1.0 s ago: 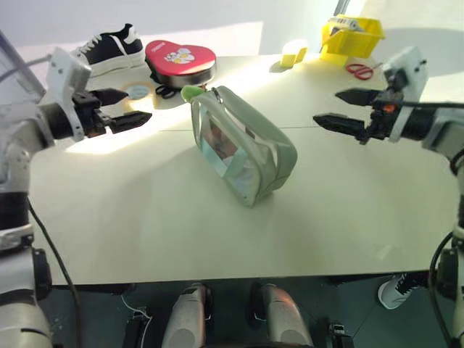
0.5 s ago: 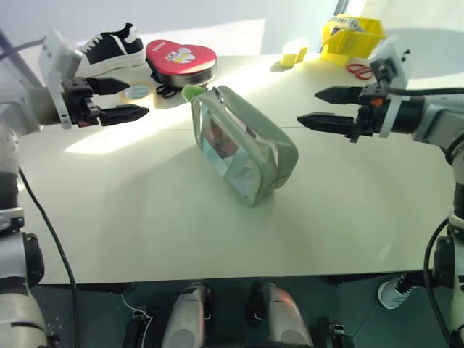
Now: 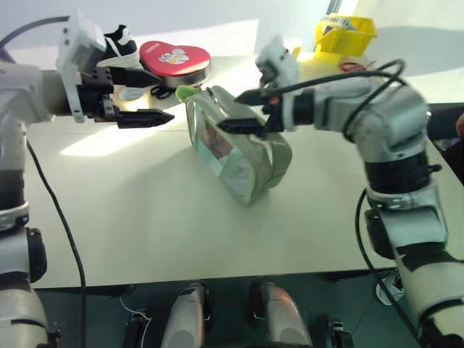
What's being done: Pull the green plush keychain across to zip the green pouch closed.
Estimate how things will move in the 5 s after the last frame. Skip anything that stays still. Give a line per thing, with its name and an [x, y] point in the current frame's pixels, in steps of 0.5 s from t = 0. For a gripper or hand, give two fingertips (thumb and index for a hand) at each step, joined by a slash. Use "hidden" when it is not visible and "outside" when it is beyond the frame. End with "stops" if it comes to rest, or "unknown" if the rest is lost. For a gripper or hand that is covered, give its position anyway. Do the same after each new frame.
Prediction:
green zippered pouch: [239, 145] [225, 138] [222, 133] [225, 141] [226, 142] [227, 143] [227, 143] [224, 143] [223, 143] [222, 144] [220, 145]
green plush keychain: [188, 94] [163, 110] [160, 118] [165, 120] [168, 122] [169, 122] [167, 118] [198, 115] [206, 114] [205, 113] [201, 114]
left gripper: [162, 80]/[175, 117] [155, 86]/[170, 122] [149, 90]/[166, 125] [145, 89]/[164, 123] [153, 95]/[171, 123] [156, 103]/[172, 124] [160, 116]/[165, 123] [192, 121]/[194, 125] [186, 114]/[194, 136] [172, 124]/[180, 142] [175, 136]/[176, 139]
right gripper: [233, 100]/[216, 125] [224, 110]/[217, 124] [223, 111]/[222, 125] [229, 101]/[232, 131] [245, 123]/[246, 137] [255, 136]/[255, 140] [255, 136]/[255, 139] [250, 136]/[251, 139] [250, 136]/[251, 139] [249, 135]/[250, 139] [238, 115]/[237, 129]
human hand: [457, 129]/[460, 137] [456, 131]/[460, 139] [457, 131]/[461, 139] outside outside [453, 134]/[456, 141] [447, 129]/[443, 133] [453, 135]/[455, 142] [456, 135]/[460, 142] [448, 131]/[448, 136] [445, 131]/[444, 134]

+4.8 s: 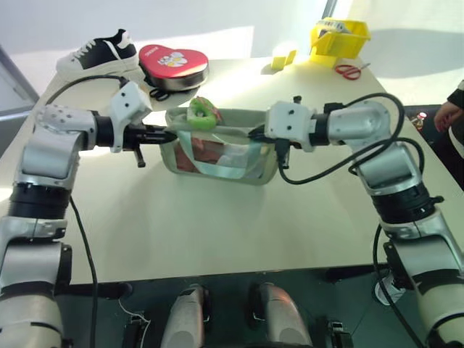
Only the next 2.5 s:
green plush keychain: [204, 114] [198, 114] [198, 114] [270, 98] hidden [285, 156]
right gripper: [248, 133]/[249, 138] [223, 88]/[219, 116] [199, 109]/[197, 130] [269, 98]/[270, 107] [286, 129]/[288, 135] [306, 135]/[297, 146]
human hand: [442, 128]/[437, 131] [450, 134]/[453, 139] [459, 136]/[463, 144] [453, 127]/[456, 136] [449, 129]/[450, 136] outside

